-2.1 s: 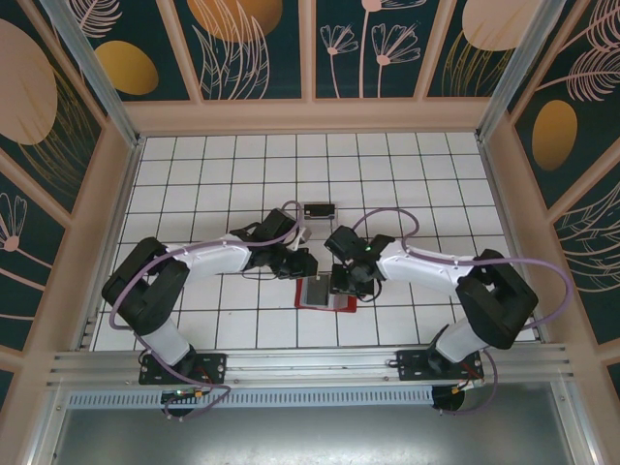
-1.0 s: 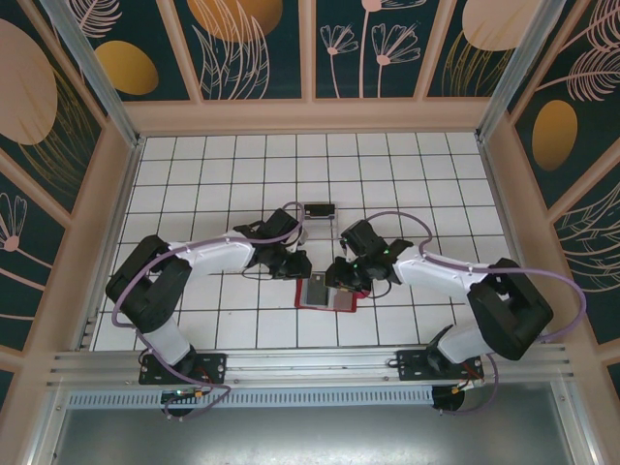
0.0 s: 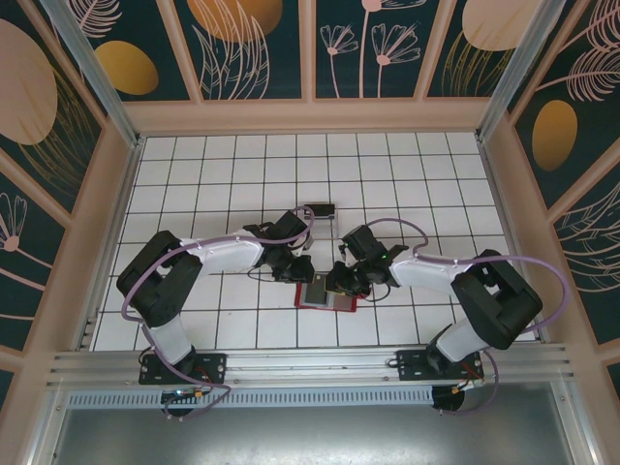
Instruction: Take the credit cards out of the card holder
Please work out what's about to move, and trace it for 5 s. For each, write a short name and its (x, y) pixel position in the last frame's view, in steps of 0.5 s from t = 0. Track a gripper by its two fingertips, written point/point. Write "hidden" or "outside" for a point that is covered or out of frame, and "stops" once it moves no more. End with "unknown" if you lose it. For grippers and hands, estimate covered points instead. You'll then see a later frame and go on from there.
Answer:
first black credit card: (317, 289) (317, 289) (319, 290) (323, 289) (321, 289) (320, 289) (319, 289) (320, 290) (325, 290) (329, 290) (332, 278)
robot's right gripper: (327, 288)/(332, 290) (326, 289)/(330, 291) (329, 289)/(333, 290) (332, 288)/(337, 289) (330, 288)/(336, 289) (327, 288)/(332, 290) (326, 288)/(330, 290) (330, 289)/(332, 290) (336, 289)/(337, 290) (340, 289)/(341, 289) (344, 286)/(345, 286)

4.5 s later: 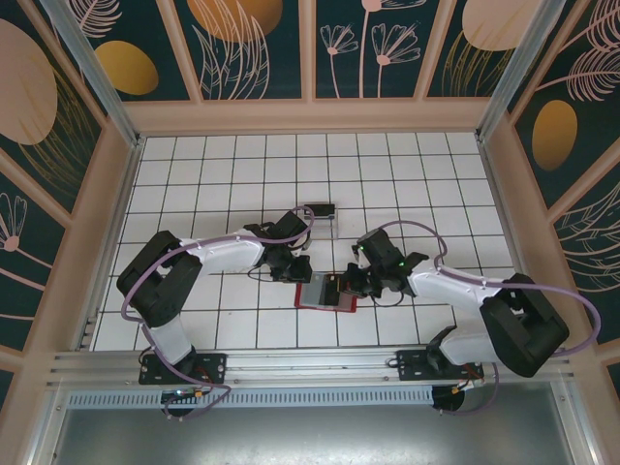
first black credit card: (329, 290) (332, 278) (335, 267) (332, 247) (319, 212) (318, 203) (318, 201) (319, 207) stops
robot's left gripper: (303, 280)/(307, 280) (302, 279)/(306, 279) (301, 268)/(305, 268) (293, 274)/(297, 273) (289, 278)/(294, 278) stops
robot's right gripper: (340, 289)/(341, 289) (344, 286)/(345, 286) (344, 273)/(344, 273) (341, 244)/(342, 244) (336, 214)/(336, 214) (328, 202)/(328, 202) (324, 197)/(324, 197) (325, 205)/(325, 205) (324, 207)/(324, 207) (322, 207)/(322, 199) (319, 202)/(321, 191)

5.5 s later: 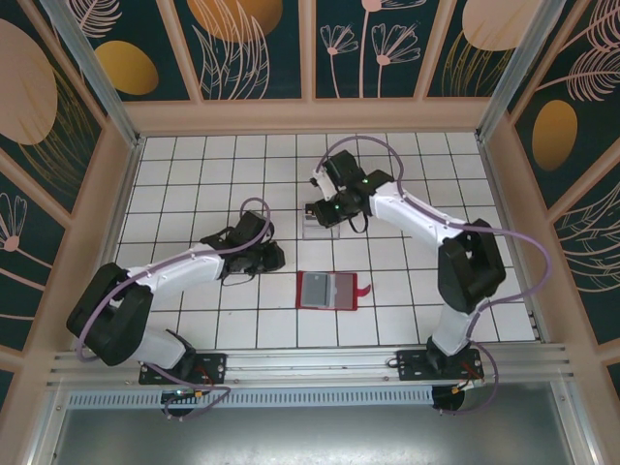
robot's left gripper: (277, 262)/(282, 261) (278, 244)/(283, 243) (255, 233)/(260, 231) (254, 236)/(259, 234) (255, 238)/(260, 237) (257, 239)/(262, 237) (258, 239)/(263, 238) (260, 241)/(266, 239) (261, 241)/(267, 240) (267, 239)/(272, 238) (292, 253)/(297, 252)
robot's right gripper: (321, 217)/(324, 216) (311, 251)/(316, 250) (307, 277)/(312, 277) (300, 287)/(306, 287) (299, 289)/(305, 289) (301, 292)/(309, 292) (304, 291)/(317, 291) (318, 291)/(332, 291) (331, 291)/(345, 291) (348, 295)/(363, 295) (337, 281)/(348, 283)

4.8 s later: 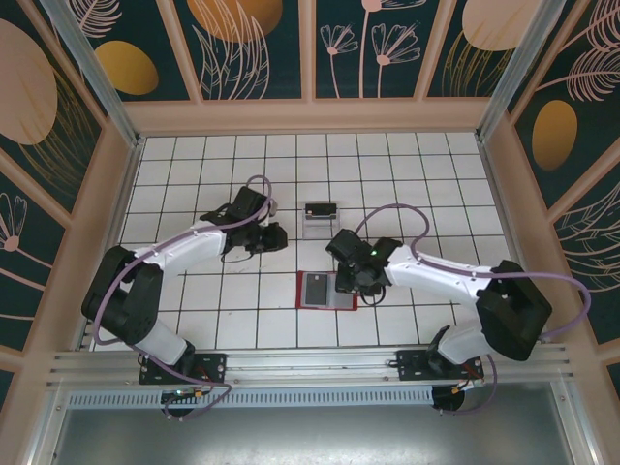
robot's left gripper: (280, 244)/(285, 243) (305, 269)/(310, 268) (306, 280)/(311, 280) (303, 283)/(308, 283) stops
robot's right gripper: (344, 286)/(358, 287) (331, 277)/(340, 279) (329, 282)/(337, 284) (327, 285)/(335, 287) stops

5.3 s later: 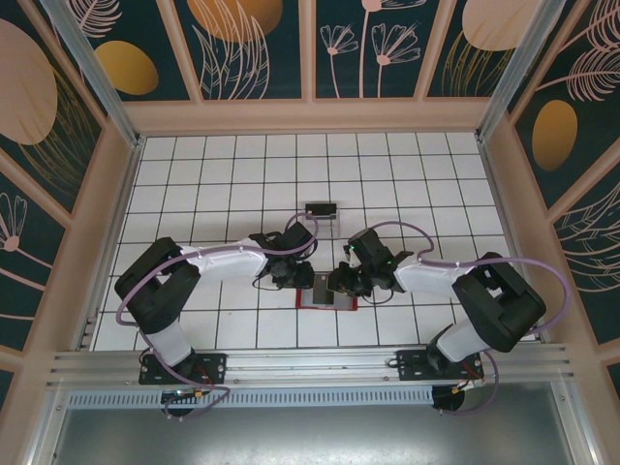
second black credit card: (324, 289) (323, 289) (328, 287) (335, 285) (334, 268) (328, 241) (322, 214) (320, 203) (321, 203) (321, 208) (321, 209)
robot's left gripper: (301, 284)/(308, 284) (301, 284)/(308, 284) (301, 283)/(308, 284) (301, 283)/(308, 283) (302, 278)/(310, 278) (294, 279)/(302, 279) (288, 280)/(296, 280) (286, 280)/(294, 279) stops
robot's right gripper: (329, 287)/(334, 289) (331, 287)/(332, 287) (337, 285)/(337, 285) (344, 283)/(344, 283) (344, 267)/(344, 267) (341, 244)/(341, 244) (335, 217)/(335, 217) (325, 198)/(325, 198) (324, 199)/(324, 199) (323, 207)/(323, 207) (322, 210)/(322, 202)

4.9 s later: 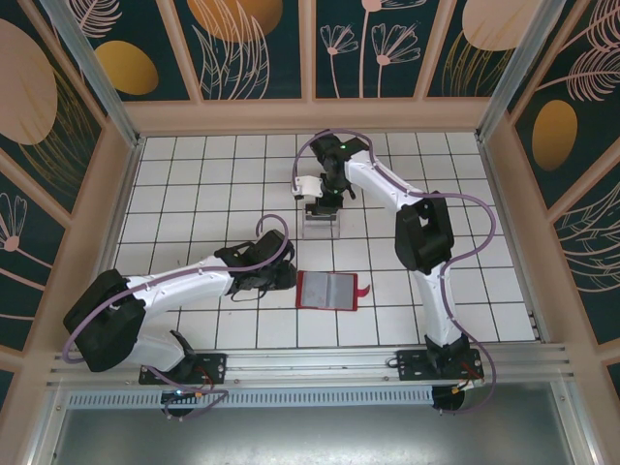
robot's left gripper: (283, 278)/(292, 278) (282, 279)/(290, 278) (275, 269)/(284, 268) (276, 263)/(284, 262) (270, 257)/(278, 256) (263, 257)/(271, 255) (260, 260)/(268, 258) (264, 260)/(271, 258) (269, 259)/(276, 257) (272, 260)/(279, 258) (276, 261)/(283, 259)
robot's right gripper: (322, 211)/(322, 204) (322, 204)/(323, 195) (319, 201)/(326, 196) (307, 233)/(314, 233) (309, 269)/(317, 270) (303, 283)/(311, 284) (299, 291)/(307, 291) (299, 291)/(307, 291) (306, 291)/(316, 292) (314, 292)/(326, 292) (302, 286)/(313, 287)

